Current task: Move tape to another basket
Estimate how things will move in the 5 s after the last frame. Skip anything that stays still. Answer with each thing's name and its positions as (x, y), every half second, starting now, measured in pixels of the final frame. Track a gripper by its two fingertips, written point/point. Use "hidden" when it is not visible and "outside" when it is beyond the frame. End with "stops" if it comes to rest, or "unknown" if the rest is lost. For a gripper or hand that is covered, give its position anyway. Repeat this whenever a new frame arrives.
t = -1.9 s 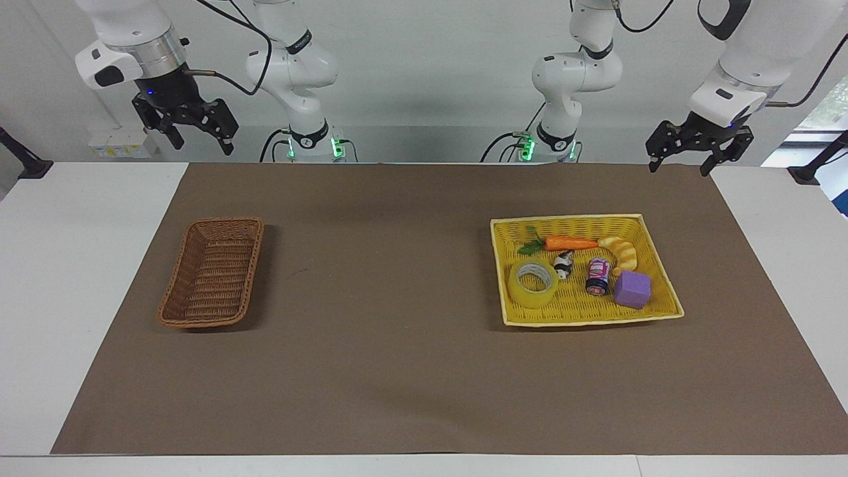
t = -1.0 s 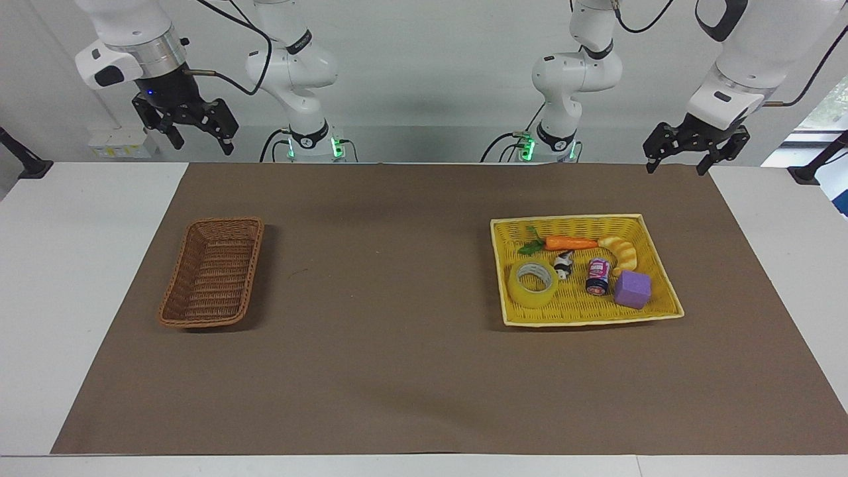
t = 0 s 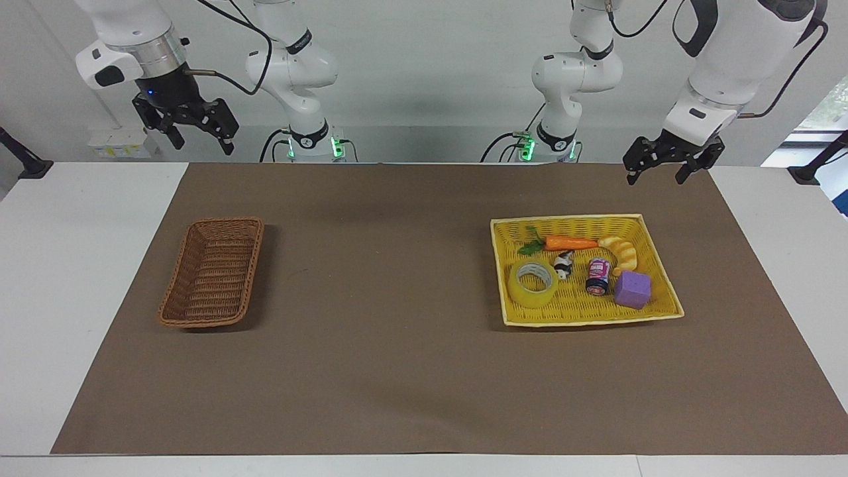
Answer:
yellow tape roll: (533, 282) (533, 282) (533, 282) (533, 282) (529, 282) (532, 275) (551, 260) (531, 241) (468, 220) (401, 192) (379, 186)
left gripper: (179, 147)/(228, 152) (179, 147)/(228, 152) (179, 147)/(228, 152) (179, 147)/(228, 152) (179, 147)/(228, 152) (179, 147)/(228, 152) (179, 147)/(228, 152) (179, 147)/(228, 152) (179, 147)/(228, 152) (179, 147)/(228, 152) (228, 143)/(277, 139)
right gripper: (631, 183)/(680, 183) (582, 212)/(625, 204) (564, 236)/(604, 228) (545, 267)/(572, 265) (535, 278)/(556, 278) (537, 273)/(553, 274) (555, 256)/(569, 262) (534, 236)/(547, 245) (472, 215)/(482, 227) (405, 184)/(416, 197) (384, 176)/(395, 188)

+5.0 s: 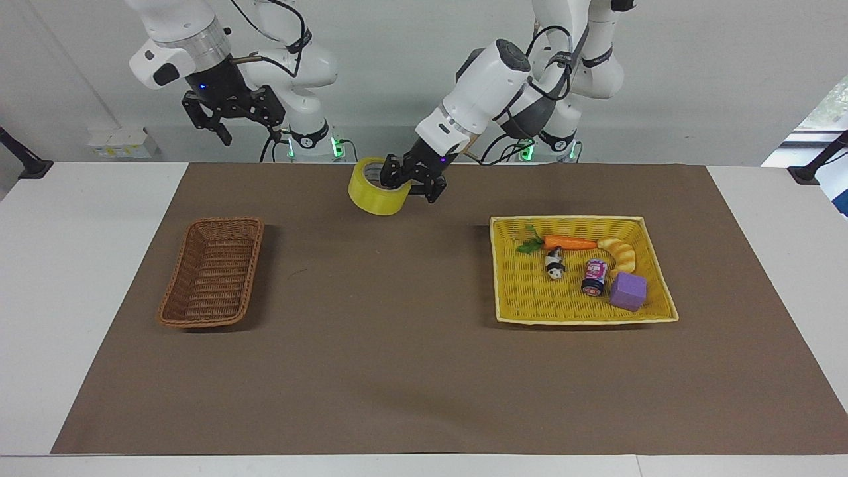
yellow tape roll: (379, 186) (361, 173) (347, 163) (341, 162) (339, 157) (340, 158) (330, 159) (271, 175) (223, 228) (215, 259) (216, 267)
left gripper: (228, 143)/(277, 139) (285, 160)/(327, 144) (301, 170)/(338, 148) (310, 168)/(327, 152) (311, 166)/(325, 150) (311, 168)/(325, 152) (301, 171)/(313, 155) (240, 182)/(254, 171) (196, 229)/(211, 222) (195, 260)/(210, 253) (193, 266)/(211, 258)
right gripper: (384, 176)/(395, 188) (366, 163)/(376, 176) (352, 151)/(363, 163) (351, 148)/(363, 161) (342, 133)/(372, 156) (357, 147)/(392, 166) (400, 171)/(436, 182) (470, 194)/(511, 201) (571, 203)/(617, 209) (641, 193)/(690, 197) (663, 182)/(714, 184)

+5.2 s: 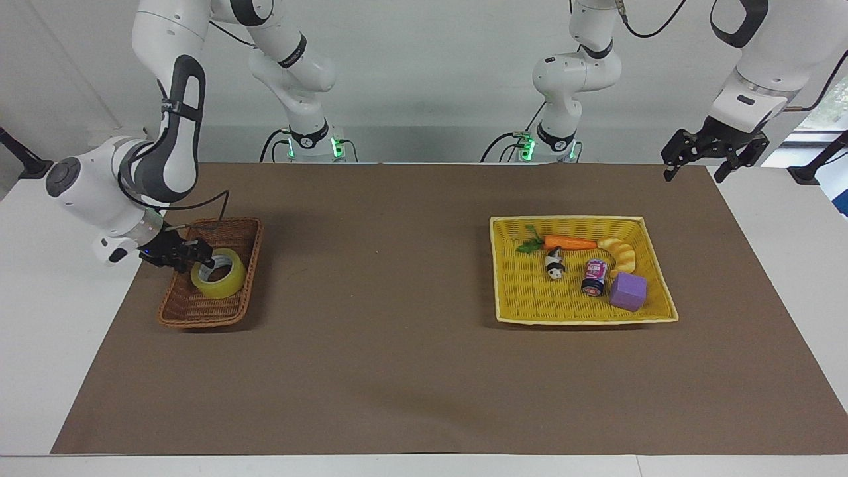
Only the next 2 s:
left gripper: (191, 269)/(211, 262) (167, 273)/(208, 264) (216, 248)/(262, 250) (211, 194)/(258, 201) (186, 150)/(233, 159)

